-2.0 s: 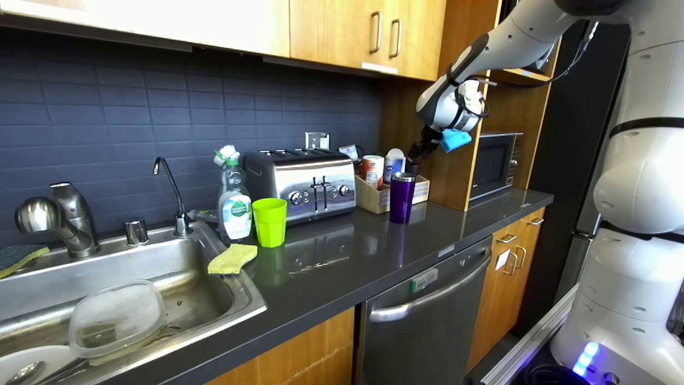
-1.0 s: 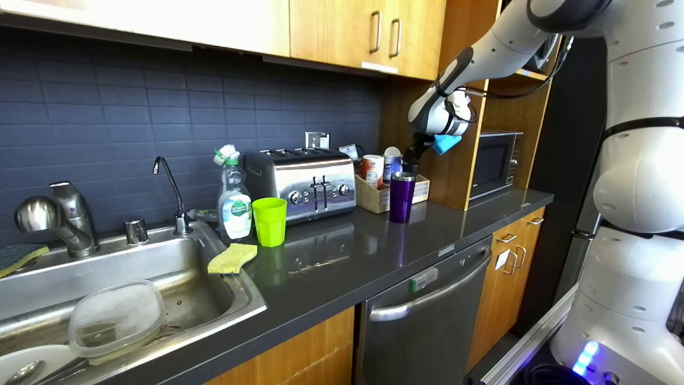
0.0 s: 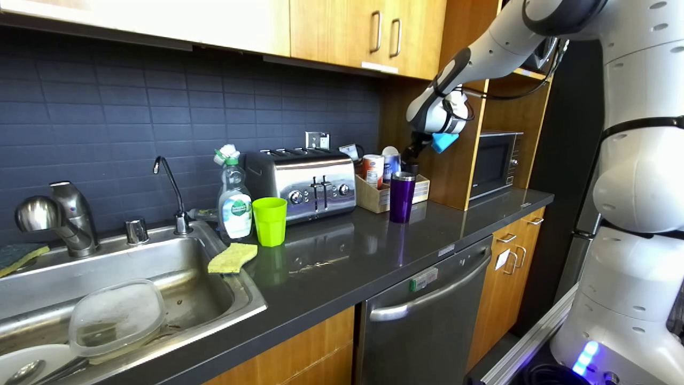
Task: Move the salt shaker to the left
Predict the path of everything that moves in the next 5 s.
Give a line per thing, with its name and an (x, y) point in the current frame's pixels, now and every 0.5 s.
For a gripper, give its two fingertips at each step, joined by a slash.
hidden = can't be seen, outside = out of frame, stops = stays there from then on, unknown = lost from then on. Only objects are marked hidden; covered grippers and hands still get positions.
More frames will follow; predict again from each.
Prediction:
clear salt shaker with black cap: (410, 179) (410, 179) (410, 179) (410, 179) (410, 178) (410, 173) (413, 167) (417, 161) (421, 157) (425, 156) (429, 156)
gripper: (415, 157)/(404, 166) (415, 160)/(404, 169) (419, 163)/(408, 172) (417, 168)/(409, 174) (416, 166)/(408, 172) (416, 163)/(407, 168) (417, 156)/(409, 162) (421, 150)/(412, 155) (426, 138)/(417, 143) (431, 138)/(422, 142) (436, 140)/(428, 143)

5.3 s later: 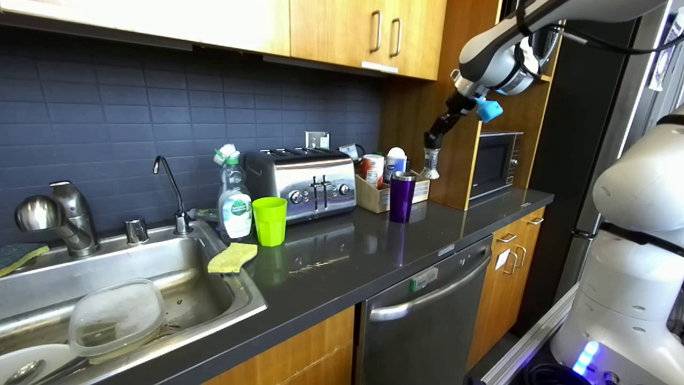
clear salt shaker with black cap: (432, 156) (429, 149) (426, 142) (414, 147) (399, 154) (377, 168) (357, 183) (350, 192) (343, 201) (344, 205) (345, 209)
gripper: (436, 141)/(429, 144) (438, 129)/(431, 133) (432, 124)/(428, 126) (418, 129)/(416, 131) (401, 134)/(401, 137) (377, 148)/(376, 152) (357, 164)/(356, 170) (349, 175)/(347, 182) (345, 183)/(342, 189) (346, 193)/(344, 200) (346, 193)/(344, 200)

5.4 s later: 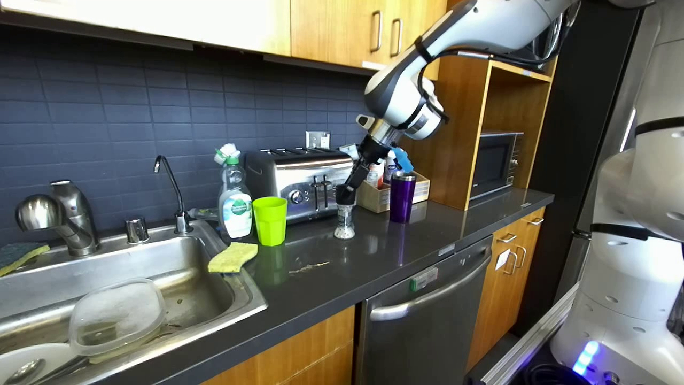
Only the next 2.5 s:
gripper: (346, 186)/(344, 196) (352, 174)/(350, 184) (371, 163)/(369, 172) (392, 158)/(385, 165) (411, 161)/(401, 165) (431, 172)/(420, 172)

